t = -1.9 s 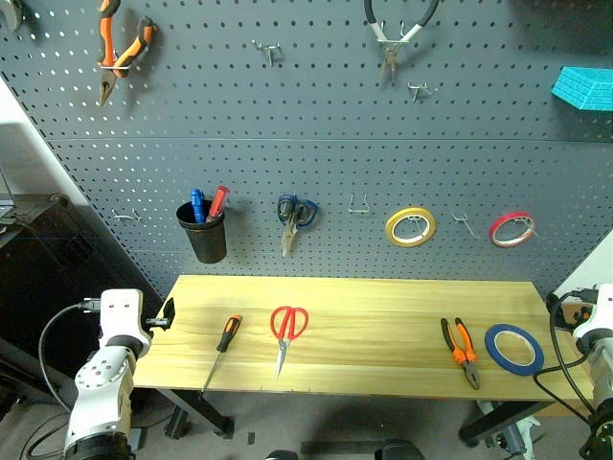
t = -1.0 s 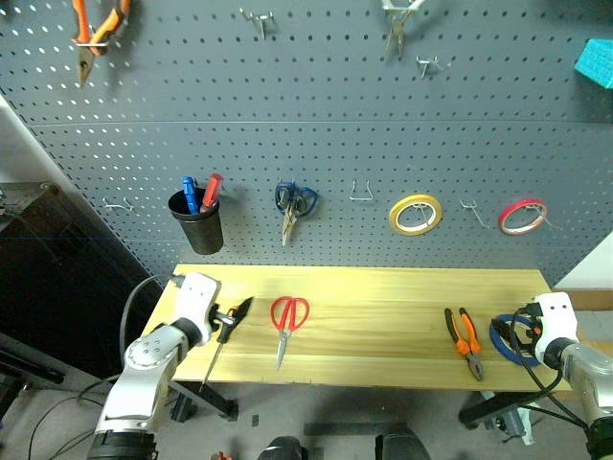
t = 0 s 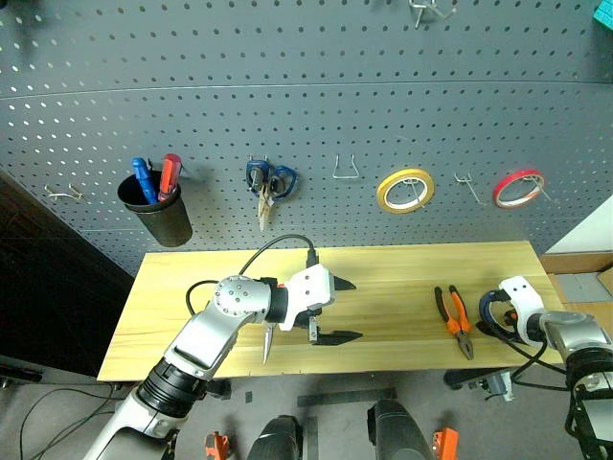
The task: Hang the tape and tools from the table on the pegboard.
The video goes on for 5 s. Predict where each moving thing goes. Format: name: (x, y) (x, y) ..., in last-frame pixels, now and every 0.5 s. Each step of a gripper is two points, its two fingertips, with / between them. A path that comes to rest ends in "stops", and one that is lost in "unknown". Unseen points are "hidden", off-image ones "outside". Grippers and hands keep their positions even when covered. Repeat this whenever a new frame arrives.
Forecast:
blue tape roll: (507, 315) (502, 317) (489, 278) (477, 211) (465, 195) (454, 195) (450, 195) (441, 196) (441, 199) (442, 200) (449, 195)
orange and black pliers: (456, 320) (454, 321) (453, 318) (450, 314) (448, 313) (446, 312) (443, 311) (426, 308) (340, 206) (302, 117) (321, 128)
left gripper: (363, 334)/(357, 287) (359, 339)/(352, 293) (358, 288)/(339, 248) (366, 276)/(345, 234) (355, 286)/(336, 243) (343, 301)/(328, 259) (345, 304)/(329, 262) (329, 303)/(310, 266) (293, 265)/(261, 238) (288, 229)/(249, 205) (291, 218)/(252, 197)
right gripper: (478, 324)/(498, 296) (480, 319)/(486, 302) (463, 307)/(471, 298) (445, 232)/(459, 224) (435, 251)/(460, 247) (429, 288)/(461, 287) (432, 300)/(447, 296) (415, 297)/(429, 293) (321, 209)/(341, 203) (283, 123)/(307, 119) (308, 138)/(331, 130)

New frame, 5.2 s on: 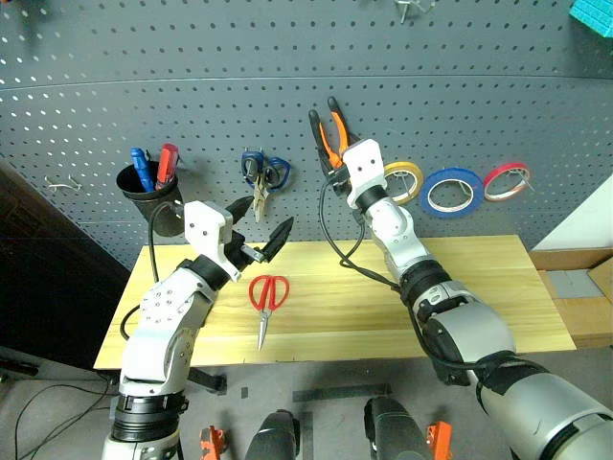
orange and black pliers: (333, 142) (335, 141) (335, 141) (335, 141) (333, 140) (329, 139) (330, 139) (328, 139) (327, 139) (329, 137) (326, 130)
red-handled scissors: (267, 306) (267, 306) (267, 306) (268, 306) (264, 305) (248, 274) (239, 202) (246, 193) (254, 184) (256, 185) (248, 180)
left gripper: (293, 217)/(254, 196) (281, 241)/(241, 231) (273, 316)/(235, 311) (276, 309)/(245, 308) (265, 309)/(257, 308) (248, 288)/(236, 285) (240, 224)/(224, 218) (249, 222)/(228, 215) (252, 257)/(208, 246) (197, 306)/(153, 303) (196, 307)/(168, 306)
right gripper: (322, 153)/(345, 143) (344, 203)/(384, 186) (330, 293)/(351, 261) (330, 293)/(351, 262) (333, 289)/(355, 259) (336, 272)/(360, 237) (327, 241)/(355, 206) (321, 233)/(351, 198) (312, 249)/(341, 215) (281, 309)/(306, 276) (283, 306)/(305, 268)

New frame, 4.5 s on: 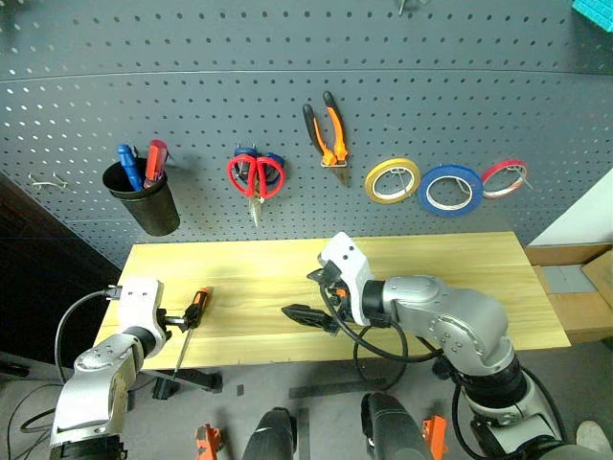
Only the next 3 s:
orange and black pliers: (329, 137) (326, 130) (323, 124) (335, 128) (335, 136) (331, 138) (324, 140)
red-handled scissors: (256, 185) (248, 180) (239, 174) (257, 173) (259, 181) (255, 182) (250, 184)
black and orange screwdriver: (193, 324) (190, 325) (188, 326) (160, 251) (59, 104) (87, 103) (149, 173)
left gripper: (197, 306)/(153, 303) (196, 307)/(168, 306) (195, 309)/(182, 309) (166, 235)/(148, 239) (68, 88)/(39, 93) (99, 83)/(66, 87) (179, 141)/(125, 143)
right gripper: (281, 309)/(306, 276) (283, 306)/(305, 268) (284, 303)/(304, 261) (264, 284)/(282, 237) (258, 253)/(280, 209) (254, 243)/(279, 199) (264, 240)/(290, 196)

